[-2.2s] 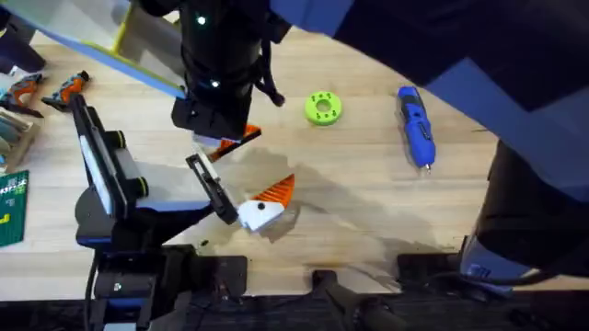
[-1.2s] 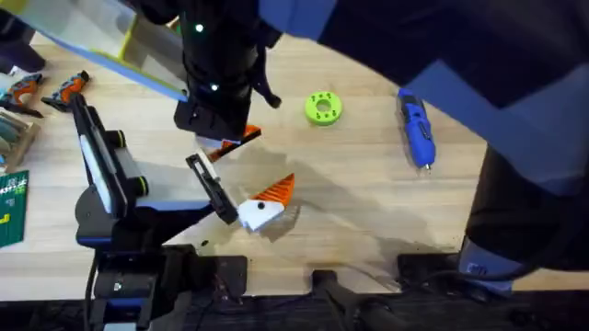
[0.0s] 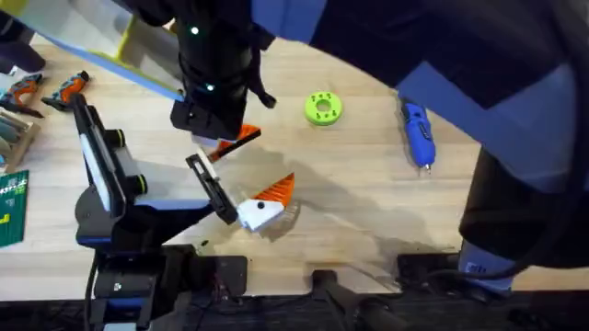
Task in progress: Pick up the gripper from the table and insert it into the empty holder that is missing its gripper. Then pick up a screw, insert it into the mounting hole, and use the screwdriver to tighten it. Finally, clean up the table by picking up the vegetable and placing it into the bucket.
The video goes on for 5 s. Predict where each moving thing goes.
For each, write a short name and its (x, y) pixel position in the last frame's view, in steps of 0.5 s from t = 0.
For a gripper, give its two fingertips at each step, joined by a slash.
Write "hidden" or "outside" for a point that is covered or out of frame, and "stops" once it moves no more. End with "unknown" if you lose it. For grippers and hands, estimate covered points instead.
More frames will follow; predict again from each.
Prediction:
small black screw: hidden hidden hidden hidden hidden (216, 138) (216, 138) (216, 138) (216, 138) (222, 147) (231, 160)
left gripper: (260, 131)/(294, 173) (260, 131)/(294, 173) (260, 131)/(294, 173) (260, 131)/(294, 174) (260, 131)/(294, 174) (260, 131)/(294, 174) (260, 131)/(294, 174) (260, 131)/(294, 174) (260, 131)/(294, 174) (266, 138)/(287, 165) (275, 149)/(277, 152)
right gripper: (214, 131)/(216, 127) (215, 132)/(217, 128) (215, 133)/(217, 129) (215, 134)/(217, 130) (223, 131)/(239, 96) (271, 83)/(305, 57) (340, 112)/(396, 108) (391, 113)/(450, 112) (421, 114)/(482, 115) (418, 111)/(477, 112) (404, 110)/(458, 111)

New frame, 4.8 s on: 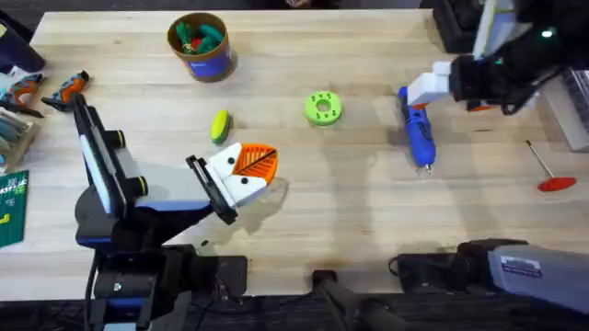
blue electric screwdriver: (417, 128) (417, 128) (417, 128) (414, 131) (420, 57) (371, 14) (309, 12) (252, 39) (218, 63) (203, 77) (201, 86)
right gripper: (413, 108)/(470, 109) (391, 114)/(440, 114) (385, 120)/(431, 118) (400, 120)/(426, 120) outside outside outside (208, 0)/(201, 14) (201, 16)/(193, 36) (189, 42)/(181, 73) (187, 55)/(180, 89)

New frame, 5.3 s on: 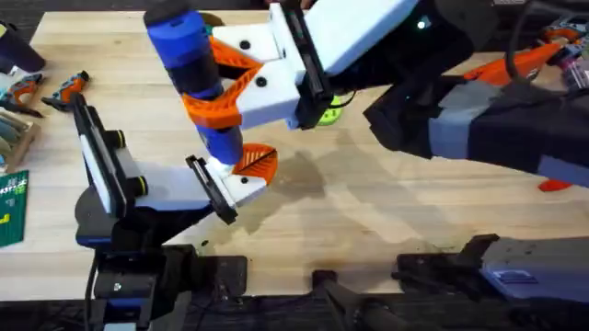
small black screw: hidden (231, 160) hidden hidden hidden (231, 161) (231, 161) (231, 161) (231, 161) (231, 161) (222, 148)
blue electric screwdriver: (201, 90) (200, 86) (199, 88) (200, 90) (198, 80) (195, 68) (254, 48) (397, 31) (432, 76) (427, 104) (427, 113)
left gripper: (275, 149)/(277, 152) (275, 149)/(277, 152) (275, 149)/(277, 152) (275, 149)/(277, 152) (275, 149)/(277, 152) (275, 149)/(277, 152) (275, 149)/(277, 152) (275, 149)/(277, 152) (275, 149)/(277, 152) (275, 149)/(277, 152) (266, 138)/(285, 161)
right gripper: (188, 61)/(181, 96) (188, 57)/(180, 93) (188, 59)/(181, 94) (188, 61)/(182, 97) (184, 52)/(178, 88) (179, 40)/(173, 77) (221, 0)/(209, 4) (385, 0)/(364, 9) (418, 54)/(403, 79) (414, 86)/(402, 123) (427, 71)/(396, 109)

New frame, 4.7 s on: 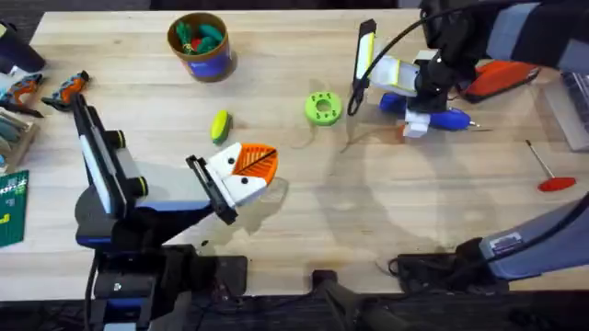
small black screw: (231, 161) (216, 140) (183, 124) hidden hidden hidden hidden hidden hidden hidden hidden
yellow and green toy corn: (221, 127) (221, 127) (221, 127) hidden (221, 127) (221, 127) (221, 127) (217, 126) (208, 97) (193, 40) (186, 25)
left gripper: (275, 149)/(277, 152) (261, 131)/(290, 168) (228, 111)/(274, 143) (184, 93)/(244, 110) (171, 95)/(226, 106) (178, 110)/(232, 124) (194, 120)/(242, 129) (203, 126)/(228, 133) (200, 99)/(217, 104) (185, 40)/(202, 44) (171, 22)/(203, 27)
right gripper: (415, 91)/(401, 139) (436, 58)/(393, 89) (500, 22)/(424, 53) (449, 90)/(419, 119) (431, 110)/(413, 137) stops

